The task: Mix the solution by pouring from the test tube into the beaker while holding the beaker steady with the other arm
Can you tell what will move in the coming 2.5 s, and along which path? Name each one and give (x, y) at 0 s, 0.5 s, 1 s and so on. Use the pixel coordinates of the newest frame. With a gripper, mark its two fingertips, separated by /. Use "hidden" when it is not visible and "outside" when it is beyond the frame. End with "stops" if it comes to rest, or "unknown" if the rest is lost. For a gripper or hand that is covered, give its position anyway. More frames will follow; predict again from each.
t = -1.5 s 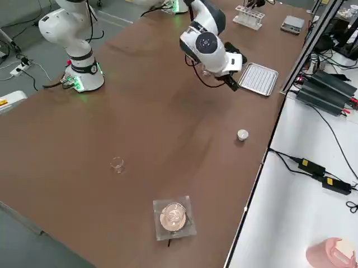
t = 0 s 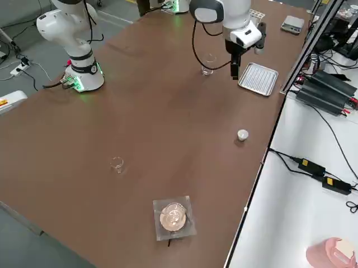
robot's right gripper: (236, 78)/(238, 62) (228, 75)/(230, 60) (215, 70)/(219, 57) (213, 66)/(220, 53) (201, 60)/(210, 47) (189, 37)/(200, 25)

